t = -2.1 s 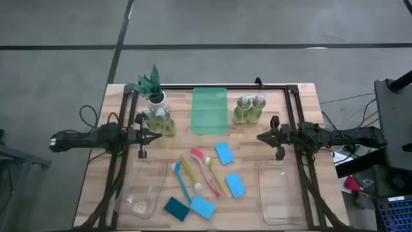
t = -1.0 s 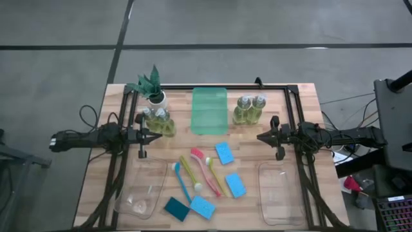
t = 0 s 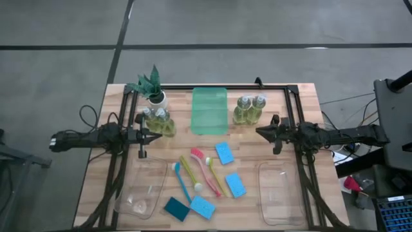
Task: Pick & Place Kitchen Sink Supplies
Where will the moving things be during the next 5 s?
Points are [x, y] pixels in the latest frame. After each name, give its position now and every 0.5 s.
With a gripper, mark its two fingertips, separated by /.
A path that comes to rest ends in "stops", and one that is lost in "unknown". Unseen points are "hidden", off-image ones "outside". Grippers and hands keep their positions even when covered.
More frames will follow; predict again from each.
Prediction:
yellow soap pump bottle: [256, 110] [256, 110] [256, 110] [256, 110] [256, 110] [256, 109] [256, 110] [261, 113] [262, 121] [260, 122] [254, 94]
robot's right gripper: [255, 131]/[255, 129] [260, 125]/[265, 120] [258, 115]/[268, 107] [255, 110]/[267, 102] [250, 107]/[261, 99] [251, 106]/[259, 99] [254, 102]/[263, 96] [260, 108]/[267, 100] [264, 119]/[267, 109] [262, 122]/[262, 110] [264, 88]/[272, 77]

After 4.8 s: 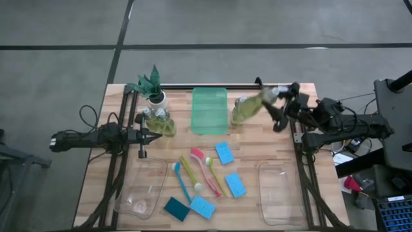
yellow soap pump bottle: [256, 104] [251, 79] [220, 74] [210, 76] [206, 80] [201, 84] [200, 86] [200, 88] [200, 90] [201, 90] [203, 93]
robot's right gripper: [263, 100]/[268, 88] [252, 77]/[261, 66] [216, 69]/[221, 58] [200, 73]/[204, 64] [197, 75]/[202, 67] [196, 80]/[201, 72] [195, 87]/[199, 79] [195, 88]/[199, 79] [196, 89]/[199, 79] [198, 87]/[200, 77] [199, 91]/[200, 81]

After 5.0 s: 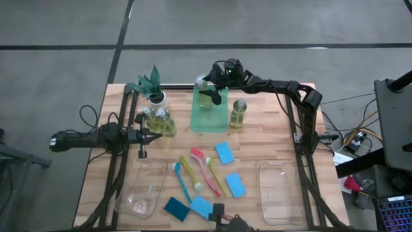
robot's right gripper: [199, 91]/[200, 81] [199, 90]/[200, 79] [200, 88]/[202, 75] [200, 87]/[203, 74] [204, 80]/[208, 66] [217, 83]/[220, 69] [228, 96]/[230, 82] [233, 115]/[233, 101] [234, 136]/[233, 123] [241, 153]/[242, 141] [246, 149]/[247, 137]

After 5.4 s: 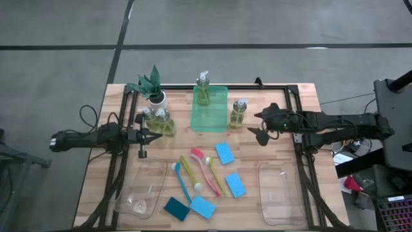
yellow soap pump bottle: [238, 114] [238, 114] [238, 114] [238, 114] [237, 114] [236, 115] [235, 113] [235, 109] [233, 101] [226, 97] [219, 96]
robot's right gripper: [247, 128]/[253, 116] [243, 123]/[250, 111] [239, 117]/[248, 105] [233, 115]/[241, 103] [234, 112]/[241, 102] [234, 111]/[240, 102] [233, 109]/[239, 99] [231, 105]/[238, 94] [231, 98]/[238, 87] [222, 93]/[230, 83] [213, 88]/[221, 79]

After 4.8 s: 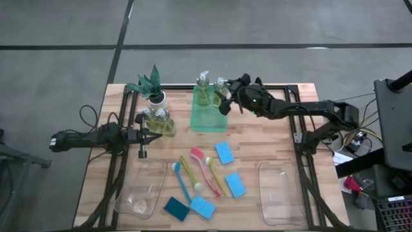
robot's right gripper: [215, 89]/[223, 80] [213, 88]/[219, 81] [215, 86]/[221, 78] [211, 108]/[214, 96] [215, 136]/[213, 123] [230, 140]/[228, 128] [251, 140]/[247, 128] [251, 139]/[250, 130] [250, 146]/[250, 137] [253, 143]/[252, 132] [253, 140]/[253, 130]

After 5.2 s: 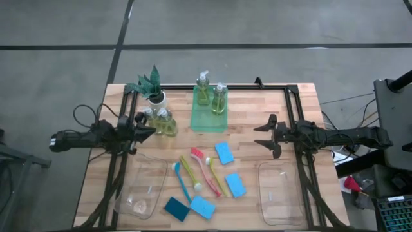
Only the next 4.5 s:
robot's left gripper: [156, 129]/[155, 130] [153, 120]/[151, 129] [156, 116]/[154, 128] [160, 113]/[163, 124] [158, 105]/[164, 115] [156, 95]/[164, 104] [160, 101]/[167, 109] [159, 104]/[167, 112] [160, 108]/[167, 115] [163, 110]/[166, 113]

